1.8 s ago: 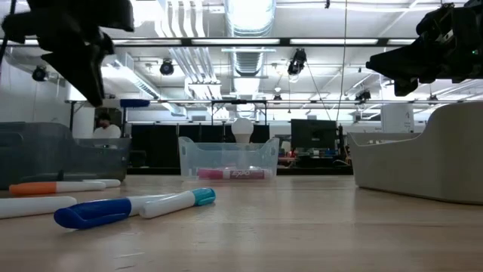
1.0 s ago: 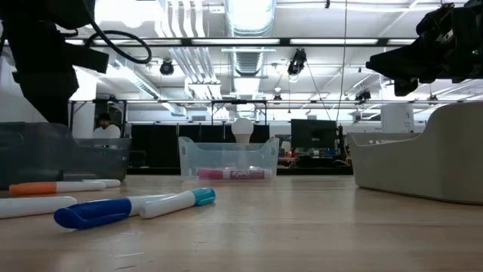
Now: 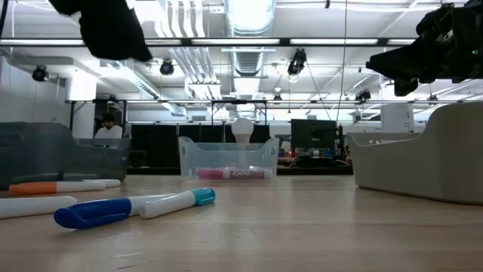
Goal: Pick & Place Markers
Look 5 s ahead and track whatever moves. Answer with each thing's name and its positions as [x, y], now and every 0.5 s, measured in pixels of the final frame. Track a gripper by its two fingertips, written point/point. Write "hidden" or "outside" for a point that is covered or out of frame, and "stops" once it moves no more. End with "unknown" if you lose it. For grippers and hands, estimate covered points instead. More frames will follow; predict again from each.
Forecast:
robot's left gripper: [150, 50]/[143, 29] [118, 133]/[110, 128] [92, 164]/[83, 165] [37, 175]/[25, 177] [39, 162]/[30, 168] [39, 175]/[28, 181] [17, 185]/[0, 188] [40, 180]/[28, 182] [40, 177]/[30, 177] [19, 154]/outside [26, 156]/[12, 160]

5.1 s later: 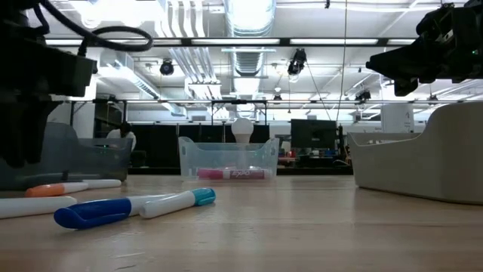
white marker with blue cap: [54, 177] hidden hidden hidden hidden hidden hidden hidden hidden [69, 178] [69, 178]
white marker with dark cap: [80, 184] [80, 184] [80, 184] [80, 184] [82, 184] [80, 185] [78, 185] [74, 186] [66, 180] [72, 146] [102, 100]
white marker with orange cap: [57, 189] [57, 189] [57, 189] [57, 189] [57, 189] [57, 189] [56, 189] [54, 190] [44, 191] [33, 192] [27, 193]
translucent dark grey bin: [57, 156] [61, 156] [65, 156] stops
robot's left gripper: [29, 158]/[16, 162] [51, 160]/[41, 165] [79, 163]/[72, 166] [75, 169]/[71, 172] [69, 172]/[65, 176] [77, 171]/[68, 179] [80, 183]/[68, 191] [65, 188]/[56, 192] [58, 182]/[55, 182] [61, 150]/[58, 151] [105, 92]/[104, 93]

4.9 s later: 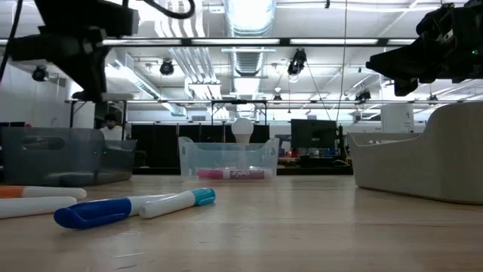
white marker with dark cap: [106, 96] [87, 115] [75, 127] hidden hidden hidden hidden hidden hidden hidden hidden
white marker with orange cap: [27, 193] [27, 193] [27, 193] [27, 193] [27, 193] [27, 193] [27, 193] [27, 193] [41, 170] [58, 142] [75, 112]
robot's left gripper: [100, 98]/[98, 99] [87, 110]/[86, 112] [79, 126]/[77, 129] [83, 124]/[79, 131] [103, 108]/[103, 111] [101, 92]/[91, 82] [45, 124]/[21, 114] [47, 171]/[28, 169] [47, 193]/[31, 196] [41, 185]/[37, 185] [84, 94]/[82, 95]

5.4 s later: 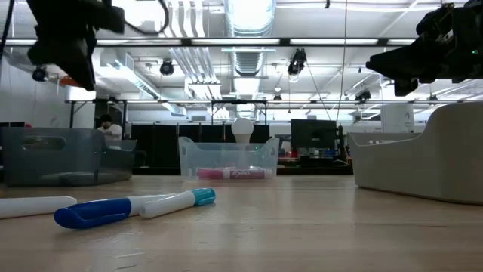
white marker with orange cap: [89, 86] [85, 113] hidden hidden hidden hidden hidden hidden hidden hidden hidden
white marker: [19, 208] [19, 208] [19, 208] [19, 208] [19, 208] [19, 208] [21, 208] [15, 214] [4, 222] hidden hidden
robot's left gripper: [92, 85]/[92, 86] [87, 110]/[86, 113] [90, 119]/[89, 122] [94, 118]/[92, 125] [101, 114]/[98, 117] [87, 66]/[71, 48] [62, 141]/[45, 132] [52, 206]/[33, 210] [67, 168]/[52, 166] outside outside

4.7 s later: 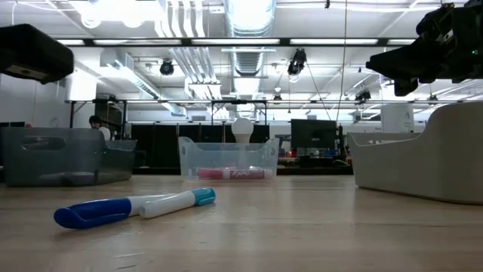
white marker: hidden hidden hidden hidden [36, 131] [80, 81] [73, 102] [51, 145] [35, 178] [40, 179] [44, 179]
robot's left gripper: outside outside outside outside [6, 154]/outside [81, 63]/[78, 64] [75, 100]/[75, 101] [72, 121]/[70, 124] [95, 104]/[94, 106] [143, 38]/[141, 22] [141, 48]/[134, 23]

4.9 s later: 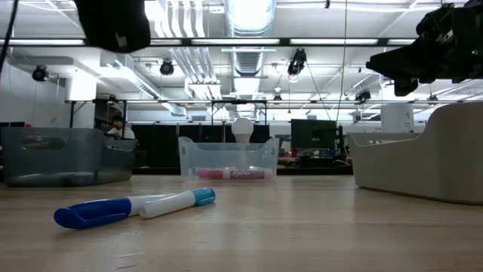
white marker with blue cap: [118, 210] [118, 210] [135, 212] [131, 214] [127, 213] [101, 205] [69, 200] [48, 199] [41, 198] stops
white marker with teal cap: [178, 202] [178, 202] [194, 204] [198, 204] stops
robot's left gripper: [146, 28]/[141, 3] [146, 153]/[143, 146] [147, 198]/[145, 201] [153, 169]/[151, 168] [166, 171]/[168, 166] [151, 196]/[152, 196] [133, 197]/[126, 202] [84, 139]/[67, 139] [72, 155]/[44, 163] [99, 145]/[96, 145] [87, 161]/[88, 160]

